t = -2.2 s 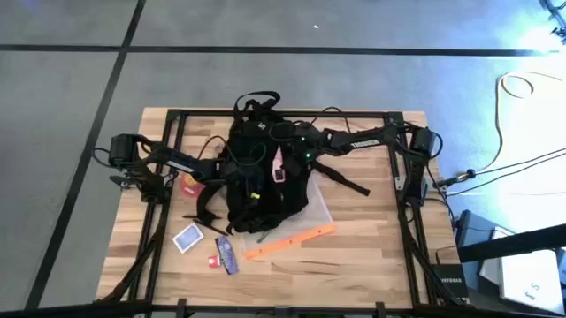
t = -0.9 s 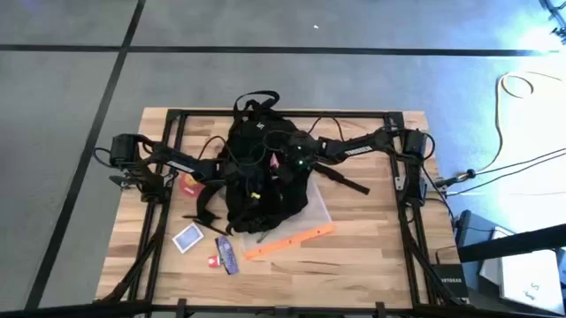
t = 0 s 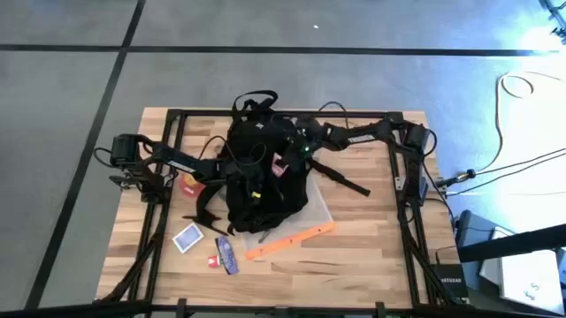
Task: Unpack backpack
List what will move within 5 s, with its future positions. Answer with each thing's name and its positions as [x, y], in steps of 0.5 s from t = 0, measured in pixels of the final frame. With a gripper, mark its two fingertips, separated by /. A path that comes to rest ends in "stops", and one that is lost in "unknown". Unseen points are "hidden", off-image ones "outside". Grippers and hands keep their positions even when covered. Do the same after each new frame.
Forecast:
smartphone in pink case: [279, 165] [294, 160] [316, 156] [310, 190] [303, 225] [290, 263] [294, 263] [297, 267] stops
left gripper: [265, 178]/[265, 181] [265, 178]/[265, 181] [267, 176]/[267, 179] [276, 185]/[275, 191] [281, 199]/[279, 206] [272, 233]/[270, 238] [270, 245]/[268, 247] [272, 242]/[271, 245] [279, 230]/[278, 233] [267, 225]/[269, 239] [262, 217]/[268, 232]
right gripper: [280, 162]/[285, 167] [302, 159]/[306, 164] [323, 155]/[326, 162] [317, 186]/[321, 194] [311, 217]/[315, 226] [301, 253]/[304, 261] [302, 253]/[308, 262] [302, 256]/[309, 268] [316, 250]/[318, 266] [285, 223]/[287, 238] [264, 215]/[267, 223]

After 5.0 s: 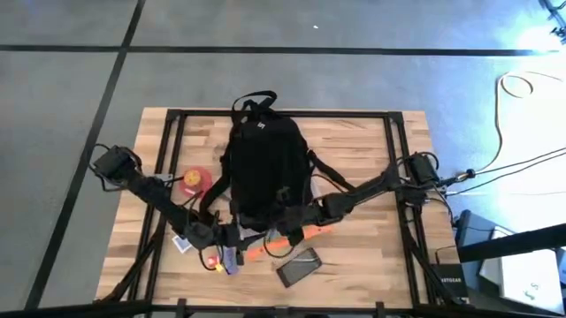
black backpack: [269, 169] [267, 163] [265, 158] [264, 152] [269, 141] [319, 144] [355, 154] [364, 181] [370, 207] [382, 220] [375, 210]
left gripper: [262, 217]/[268, 232] [257, 214]/[264, 228] [252, 210]/[259, 224] [248, 207]/[255, 220] [268, 205]/[270, 218] [269, 188]/[270, 200] [269, 178]/[271, 188] [270, 177]/[272, 186] [276, 170]/[279, 181] [297, 160]/[301, 172] [313, 178]/[315, 189]
right gripper: [264, 215]/[267, 223] [268, 202]/[270, 210] [271, 190]/[273, 196] [274, 178]/[276, 182] [292, 133]/[293, 137] [340, 109]/[342, 114] [380, 109]/[382, 114] [394, 142]/[398, 146] [401, 163]/[406, 166] [419, 166]/[423, 169] [383, 153]/[387, 157]

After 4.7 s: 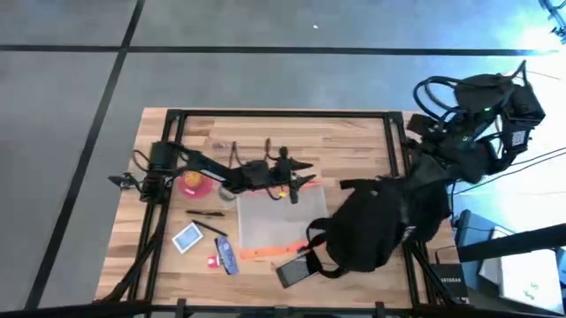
black backpack: [382, 218] [370, 205] [357, 195] [354, 184] [351, 176] stops
left gripper: [313, 165]/[317, 176] [313, 186]/[314, 198] [314, 194]/[314, 207] [314, 187]/[315, 197] [310, 174]/[311, 182] [300, 177]/[300, 186] [281, 182]/[279, 192] [258, 183]/[258, 196] [250, 184]/[252, 198] [249, 185]/[251, 199] [252, 192]/[253, 205]
right gripper: [417, 162]/[422, 165] [361, 147]/[364, 151] [326, 136]/[329, 140] [335, 122]/[338, 125] [341, 113]/[344, 116] [334, 111]/[344, 117] [310, 136]/[320, 146] [282, 168]/[291, 177] [276, 184]/[286, 190] [269, 187]/[279, 192] [273, 188]/[278, 191]

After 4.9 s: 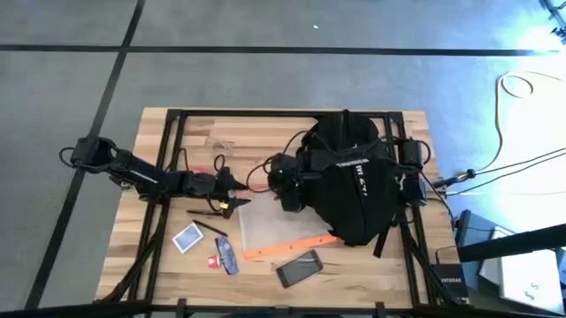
translucent zip pouch with orange trim: [285, 219] [285, 219] [284, 217] [283, 215] [282, 214] [282, 213] [282, 213] [281, 212] [278, 201] [270, 202] [266, 195]
left gripper: [249, 187]/[251, 201] [262, 211]/[260, 225] [265, 214]/[263, 228] [268, 216]/[266, 230] [269, 217]/[267, 231] [269, 217]/[267, 231] [269, 216]/[267, 231] [269, 216]/[267, 230] [266, 184]/[266, 199] [247, 148]/[253, 163] [247, 148]/[252, 164]
right gripper: [272, 188]/[279, 192] [274, 187]/[278, 190] [279, 182]/[282, 185] [283, 178]/[287, 180] [282, 177]/[287, 180] [278, 179]/[284, 182] [276, 180]/[282, 184] [276, 178]/[279, 181] [274, 170]/[278, 173] [270, 175]/[273, 178] [269, 178]/[272, 181]

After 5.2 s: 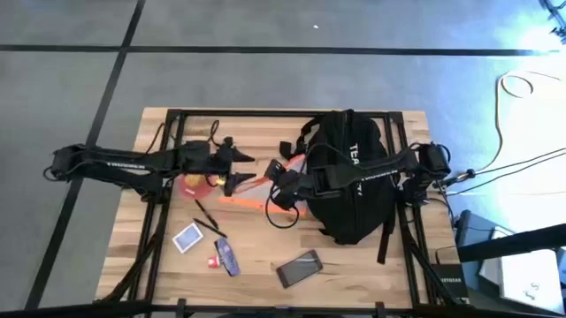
translucent zip pouch with orange trim: [266, 187] [268, 184] [270, 181] [272, 180] [275, 178] [277, 176] [278, 172] [281, 159] [271, 149] stops
left gripper: [256, 159]/[256, 175] [258, 162]/[258, 178] [260, 164]/[259, 181] [261, 163]/[261, 180] [265, 162]/[264, 177] [267, 164]/[265, 172] [265, 163]/[264, 166] [259, 147]/[259, 150] [260, 148]/[259, 150] [266, 153]/[264, 155] [271, 154]/[269, 156]
right gripper: [270, 176]/[272, 178] [270, 175]/[272, 178] [270, 175]/[272, 178] [270, 175]/[272, 178] [270, 174]/[272, 177] [269, 173]/[272, 176] [270, 172]/[274, 176] [275, 170]/[283, 176] [280, 154]/[285, 164] stops

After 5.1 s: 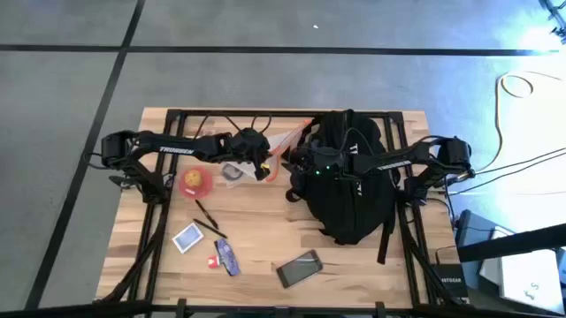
translucent zip pouch with orange trim: [268, 151] [268, 151] [269, 153] [273, 153] [278, 152] [285, 148] [282, 143] stops
left gripper: [272, 154]/[270, 156] [272, 155]/[271, 157] [274, 157]/[272, 160] [273, 152]/[271, 155] [272, 146]/[271, 149] [271, 137]/[270, 140] [266, 138]/[265, 141] stops
right gripper: [282, 154]/[282, 165] [277, 159]/[279, 166] [276, 159]/[278, 163] [280, 157]/[281, 160] [283, 158]/[284, 161] [274, 173]/[276, 178] [243, 177]/[244, 188] [232, 173]/[232, 185] stops

